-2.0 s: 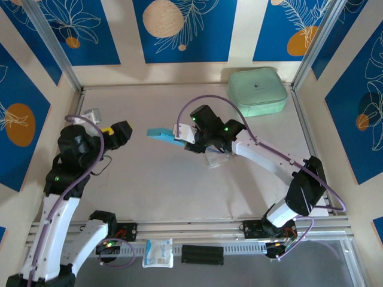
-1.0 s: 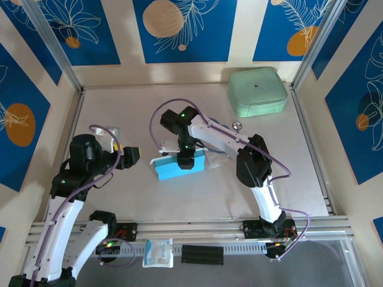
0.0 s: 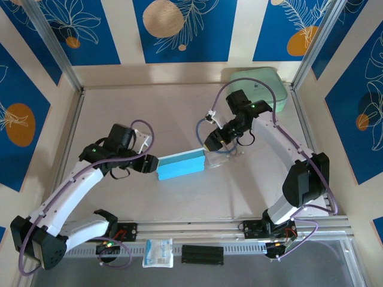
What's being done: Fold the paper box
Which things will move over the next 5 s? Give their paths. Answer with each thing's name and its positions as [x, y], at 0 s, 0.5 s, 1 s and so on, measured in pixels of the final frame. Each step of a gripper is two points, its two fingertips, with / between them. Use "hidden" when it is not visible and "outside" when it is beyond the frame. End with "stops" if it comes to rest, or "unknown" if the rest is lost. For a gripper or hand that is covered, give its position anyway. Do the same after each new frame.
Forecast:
robot's left gripper: [144, 159]/[156, 164] [147, 159]/[156, 163] [147, 160]/[155, 163] [150, 162]/[154, 163] [151, 162]/[153, 162] [150, 161]/[151, 161] stops
robot's right gripper: [206, 148]/[213, 142] [203, 153]/[208, 148] [203, 151]/[207, 148] [203, 150]/[205, 148] [203, 149]/[203, 149] [202, 150]/[203, 150] [201, 150]/[201, 150] [199, 151]/[199, 151] [197, 150]/[197, 150] [198, 152]/[198, 152] [198, 154]/[199, 154]

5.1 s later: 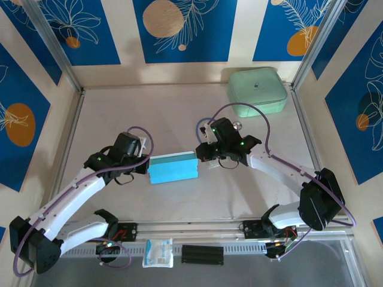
blue paper box: [173, 167] [171, 170] [170, 172] [170, 174] stops
robot's left gripper: [147, 162]/[148, 162] [146, 163]/[147, 163] [140, 162]/[148, 162] [139, 163]/[145, 164] [141, 165]/[149, 167] [139, 171]/[148, 173] [140, 173]/[145, 174] [141, 172]/[143, 173] [142, 172]/[143, 172] [143, 171]/[143, 171] [144, 169]/[144, 169]
robot's right gripper: [197, 154]/[197, 154] [197, 157]/[197, 157] [196, 161]/[196, 161] stops

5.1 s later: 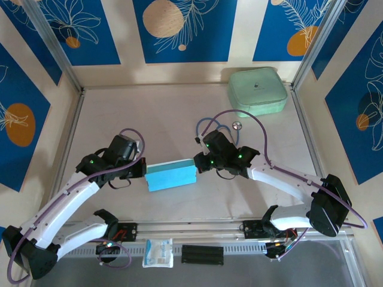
blue paper box: [171, 175] [173, 175] [175, 176] [175, 173] [173, 158] [173, 152] [173, 146] [171, 147] [170, 148] [168, 149] [168, 152]
robot's left gripper: [145, 169]/[145, 169] [146, 167]/[146, 167] [149, 168]/[150, 168] [152, 160]/[152, 160] [150, 148]/[151, 148] [149, 148]/[150, 148] [148, 142]/[148, 142] [146, 140]/[146, 140] [146, 138]/[147, 138] [141, 139]/[150, 140] [136, 139]/[146, 137]
robot's right gripper: [197, 160]/[197, 160] [198, 160]/[198, 160] [200, 160]/[200, 160] [202, 159]/[202, 159] [200, 148]/[200, 148] [199, 142]/[199, 142] [197, 138]/[197, 138] [195, 137]/[195, 137] stops

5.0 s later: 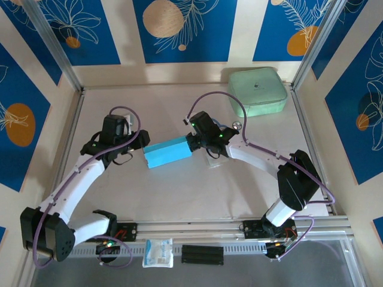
robot's left gripper: [136, 140]/[146, 137] [140, 148]/[147, 144] [141, 148]/[146, 145] [141, 148]/[146, 145] [142, 148]/[147, 146] [142, 148]/[147, 146] [142, 148]/[147, 146] [142, 148]/[147, 146] [137, 151]/[146, 147] [138, 149]/[145, 145] [141, 152]/[145, 149]
robot's right gripper: [192, 137]/[192, 137] [192, 137]/[192, 137] [190, 141]/[194, 139] [187, 142]/[197, 136] [191, 127]/[202, 128] [195, 143]/[202, 144] [189, 132]/[199, 134] [189, 137]/[194, 139] stops

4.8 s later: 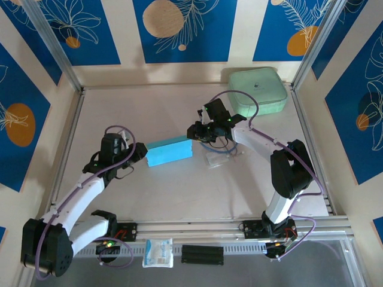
blue paper box: [169, 150] [170, 150] [170, 150] [171, 149] [171, 153] [170, 159] [169, 164] [170, 147] [172, 133] stops
robot's left gripper: [140, 151]/[145, 148] [140, 150]/[146, 146] [141, 146]/[145, 144] [145, 145]/[146, 145] [145, 147]/[148, 146] [136, 170]/[146, 166] [145, 172]/[155, 167] [151, 141]/[156, 139] [146, 137]/[157, 133] [114, 142]/[135, 139] [112, 147]/[133, 148]
robot's right gripper: [189, 136]/[194, 138] [190, 136]/[195, 137] [191, 137]/[197, 137] [192, 136]/[197, 137] [192, 136]/[198, 136] [198, 168]/[209, 167] [189, 164]/[200, 165] [188, 140]/[193, 142] [186, 133]/[201, 136] [244, 131]/[263, 135] [248, 140]/[267, 143]

